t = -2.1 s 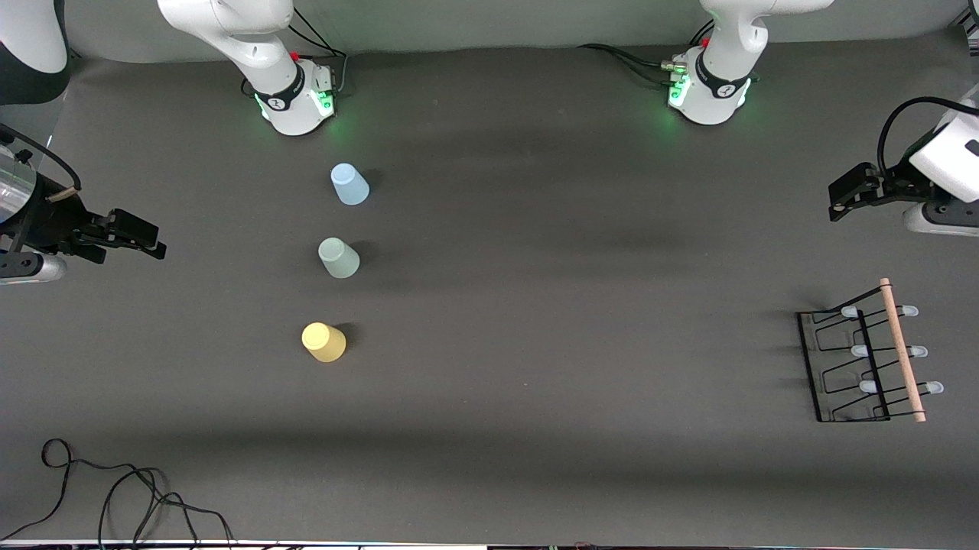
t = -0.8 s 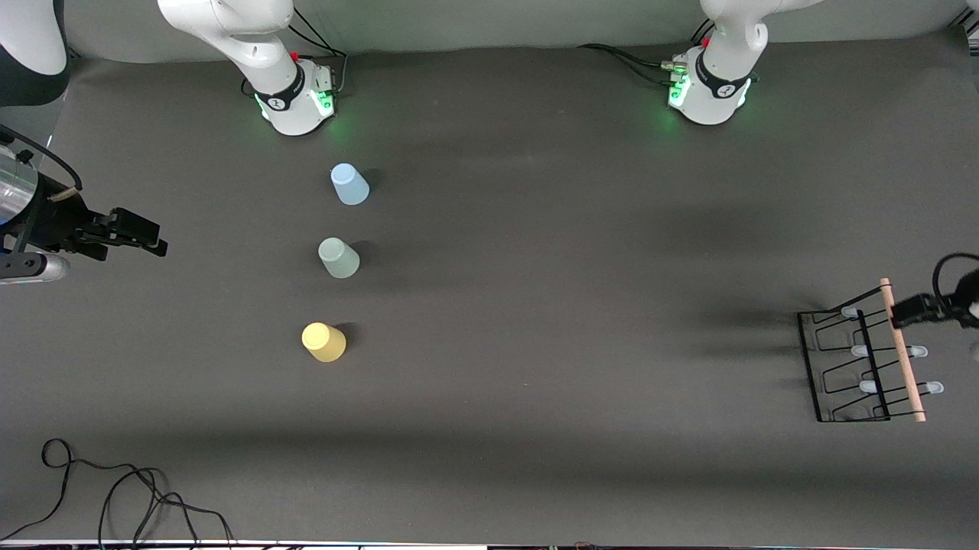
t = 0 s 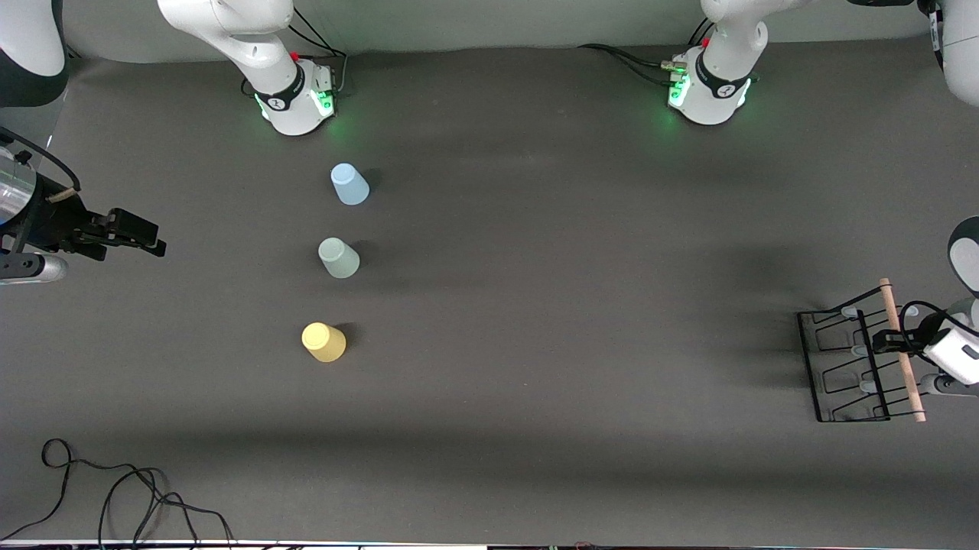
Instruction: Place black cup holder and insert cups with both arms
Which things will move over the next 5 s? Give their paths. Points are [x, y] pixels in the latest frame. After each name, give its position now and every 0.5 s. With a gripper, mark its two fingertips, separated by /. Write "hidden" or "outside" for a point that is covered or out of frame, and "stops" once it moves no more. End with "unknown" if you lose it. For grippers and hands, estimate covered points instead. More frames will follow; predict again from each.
black wire cup holder with wooden handle: [866, 356] [856, 351] [825, 330] [694, 300] [589, 277] [526, 265] [511, 262] stops
robot's left gripper: [876, 348]/[907, 350] [881, 344]/[887, 344] [841, 320]/[846, 320] [700, 289]/[706, 289] [583, 251]/[588, 251] [512, 245]/[517, 245] [500, 243]/[505, 242] [488, 251]/[520, 249] [532, 256]/[584, 250] [678, 255]/[738, 252] [788, 240]/[851, 237]

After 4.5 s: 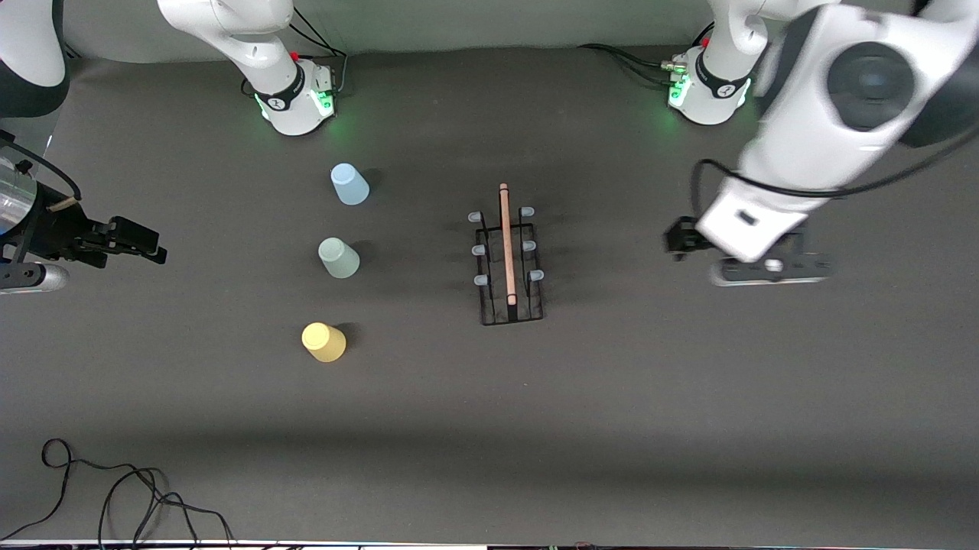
robot's left gripper: [677, 255]/[737, 252] [787, 240]/[851, 237] [835, 209]/[896, 202] [861, 211]/[924, 204] [865, 235]/[930, 230] [860, 232]/[925, 230] [856, 233]/[921, 231] [846, 242]/[911, 241] [845, 237]/[909, 236] [843, 232]/[908, 231] [843, 229]/[907, 228]
robot's right gripper: [107, 262]/[162, 258] [110, 259]/[165, 254] [147, 243]/[201, 244] [193, 234]/[245, 237] [209, 232]/[259, 234] [241, 242]/[287, 243] [271, 249]/[313, 249] [293, 264]/[333, 265] [305, 266]/[343, 266] [313, 262]/[350, 262] [315, 256]/[350, 258]

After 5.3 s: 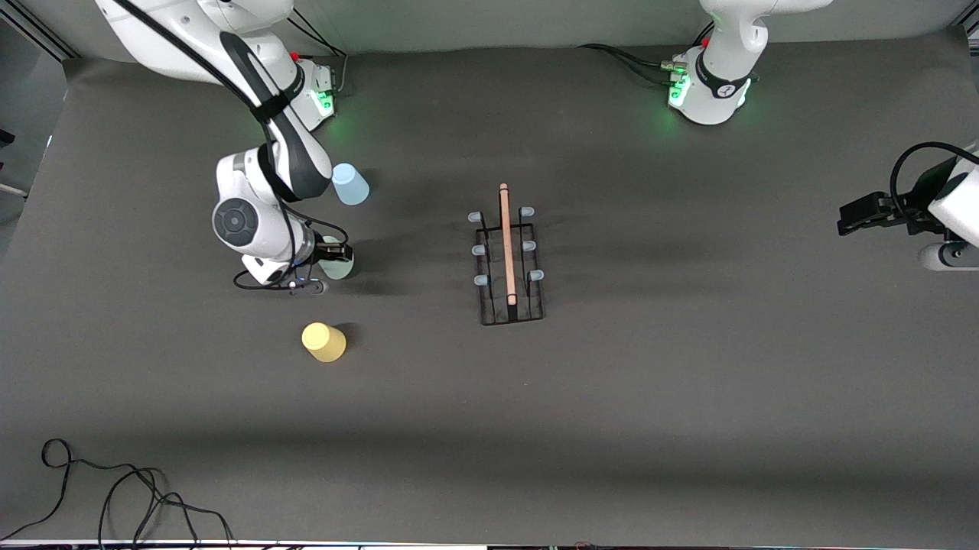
pale green cup: [333, 257] [347, 248] [421, 214] [453, 198] [469, 206] [474, 215] [475, 219] stops
robot's right gripper: [318, 256]/[344, 257] [330, 244]/[358, 245] [406, 206]/[436, 209] [436, 192]/[466, 195] [453, 201]/[481, 205] [457, 208]/[485, 212] [453, 214]/[493, 220] [421, 253]/[464, 259] [333, 311]/[375, 312] [295, 339]/[336, 337] [290, 342]/[329, 342]

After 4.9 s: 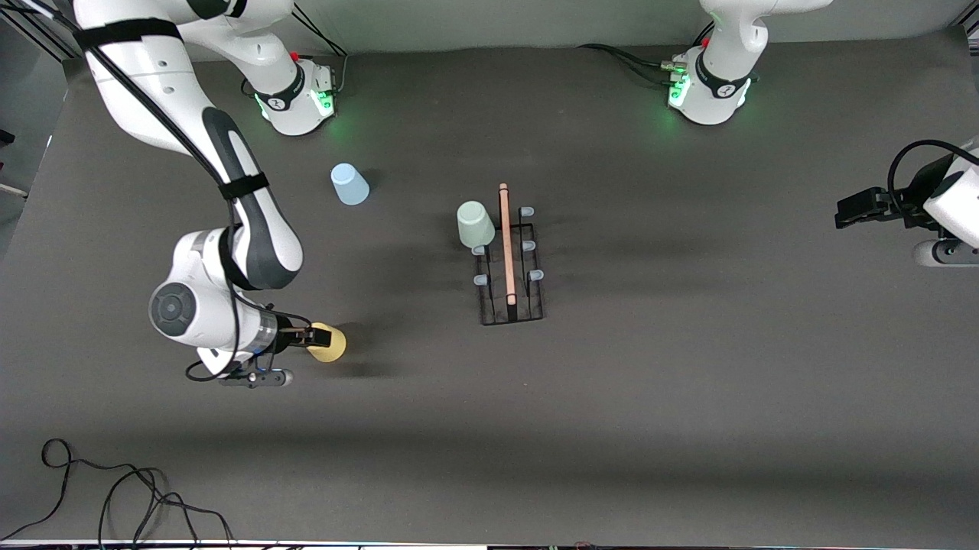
yellow cup: [323, 341] [322, 343] [323, 343] [385, 313] [449, 285] [472, 282] [480, 288] stops
robot's left gripper: [840, 222]/[904, 222] [840, 222]/[904, 221] [840, 222]/[903, 221] [837, 222]/[900, 222] [830, 224]/[893, 225] [829, 225]/[892, 227] [835, 226]/[898, 227] [837, 225]/[901, 226] [846, 228]/[913, 229] [853, 231]/[921, 235] [854, 231]/[923, 235]
robot's right gripper: [286, 342]/[326, 342] [298, 339]/[335, 339] [306, 341]/[334, 341] [367, 305]/[399, 310] [436, 269]/[468, 278] [462, 269]/[492, 278] [463, 277]/[493, 286] [459, 279]/[495, 290] [418, 273]/[463, 285] [252, 258]/[306, 263] [122, 229]/[178, 229]

